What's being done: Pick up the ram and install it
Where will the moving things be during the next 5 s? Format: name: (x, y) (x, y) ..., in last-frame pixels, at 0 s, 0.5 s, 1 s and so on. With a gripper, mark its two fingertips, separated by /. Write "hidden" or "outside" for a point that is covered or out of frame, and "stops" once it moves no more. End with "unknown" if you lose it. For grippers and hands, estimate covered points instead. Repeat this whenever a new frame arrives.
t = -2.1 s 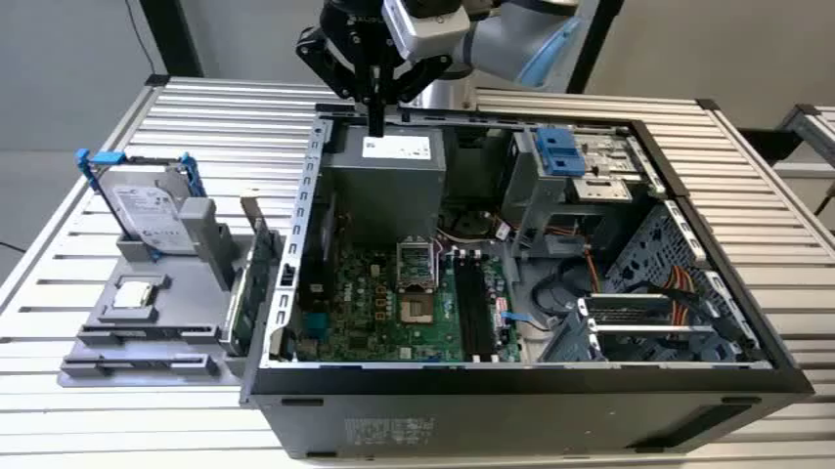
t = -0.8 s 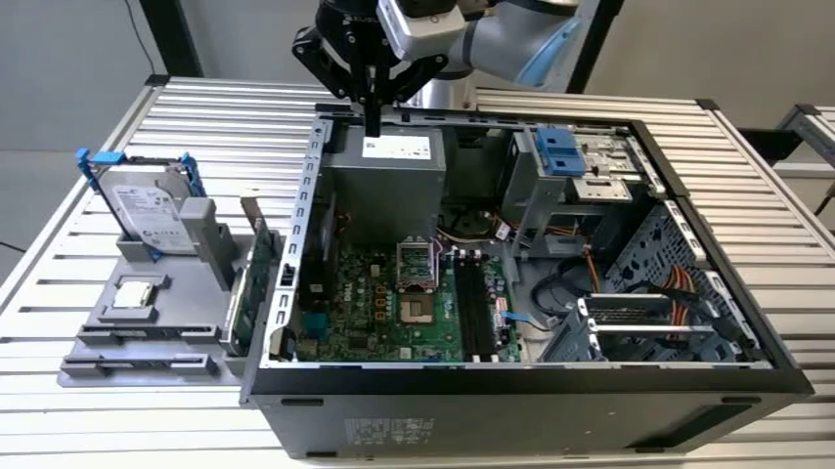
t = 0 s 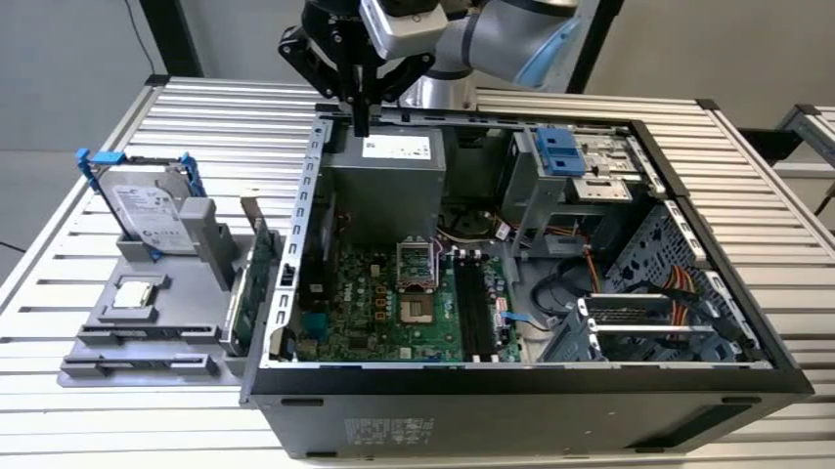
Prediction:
gripper: (365, 131)/(365, 131) (356, 130)/(356, 130) (346, 130)/(346, 130) (336, 130)/(336, 130) (326, 129)/(326, 129) (316, 129)/(316, 129) (307, 129)/(307, 129) (297, 128)/(297, 128) (287, 128)/(287, 128) (278, 128)/(278, 128) (270, 127)/(270, 127)

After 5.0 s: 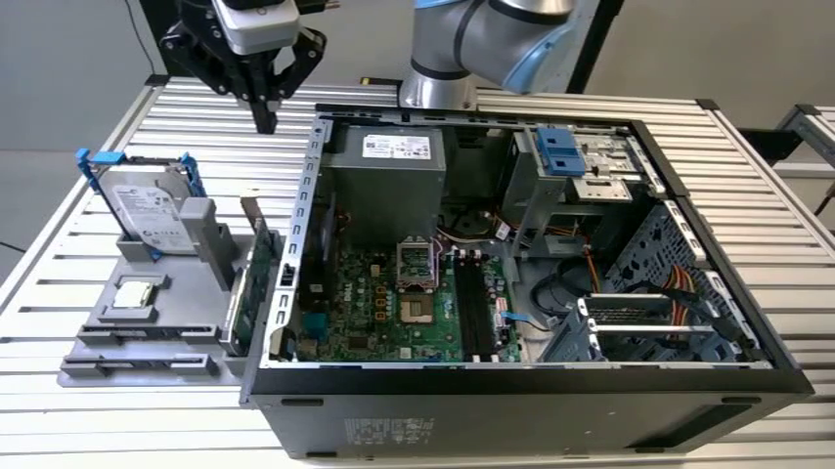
gripper: (270, 127)/(270, 127) (263, 127)/(263, 127) (256, 127)/(256, 127) (249, 127)/(249, 127) (242, 127)/(242, 127) (235, 126)/(235, 126) (227, 126)/(227, 126) (219, 126)/(219, 126) (211, 126)/(211, 126) (204, 125)/(204, 125) (197, 125)/(197, 125)

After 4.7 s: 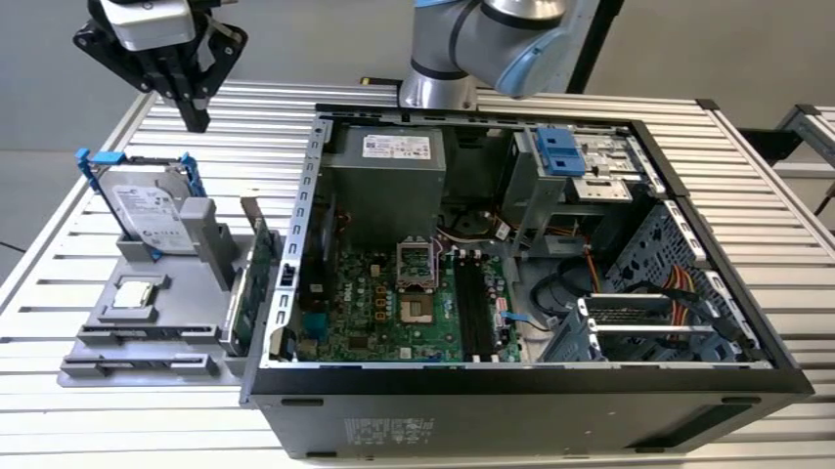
gripper: (201, 125)/(201, 125) (194, 125)/(194, 125) (188, 125)/(188, 125) (181, 125)/(181, 125) (175, 125)/(175, 125) (168, 124)/(168, 124) (162, 124)/(162, 124) (156, 124)/(156, 124) (150, 124)/(150, 124) (144, 124)/(144, 124) (138, 123)/(138, 123)

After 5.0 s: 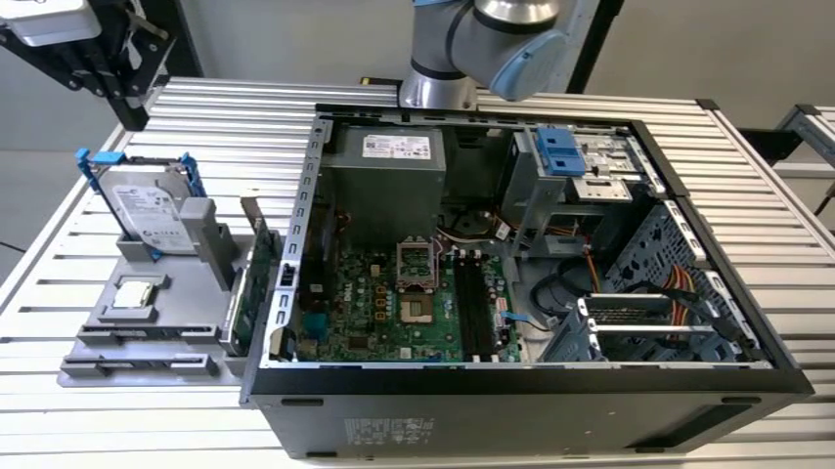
gripper: (138, 123)/(138, 123) (133, 123)/(133, 123) (127, 123)/(127, 123) (121, 123)/(121, 123) (114, 123)/(114, 123) (107, 122)/(107, 122) (100, 122)/(100, 122) (93, 122)/(93, 122) (87, 122)/(87, 122) (80, 122)/(80, 122) (74, 121)/(74, 121)

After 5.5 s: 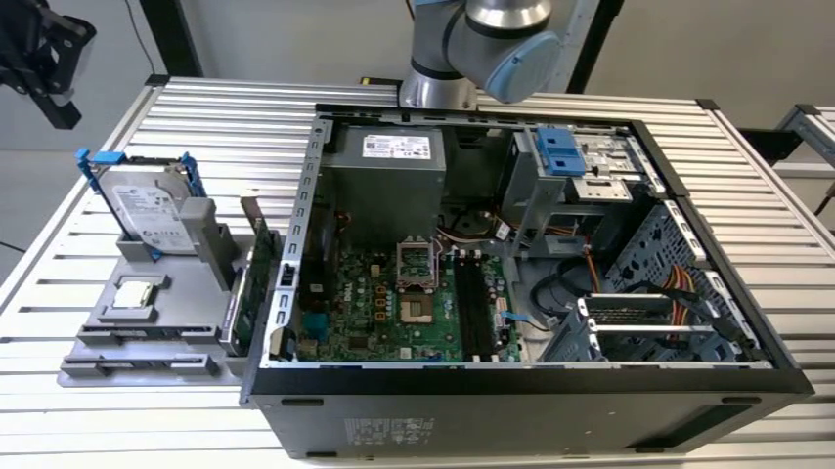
gripper: (68, 121)/(68, 121) (63, 121)/(63, 121) (57, 121)/(57, 121) (52, 121)/(52, 121) (45, 121)/(45, 121) (39, 120)/(39, 120) (38, 120)/(38, 120) (45, 121)/(45, 121) (53, 122)/(53, 122) (62, 124)/(62, 124) (72, 127)/(72, 127)

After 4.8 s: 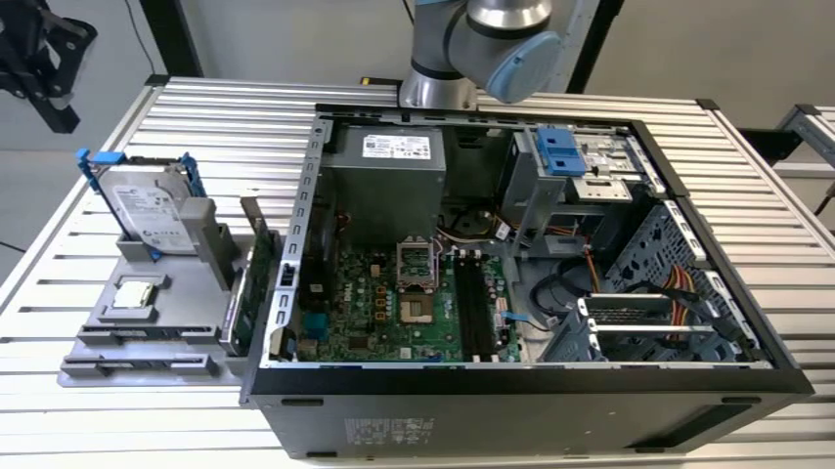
gripper: (68, 126)/(68, 126) (78, 128)/(78, 128) (78, 135)/(78, 135) (76, 146)/(76, 146) (73, 161)/(73, 161) (68, 176)/(68, 176) stops

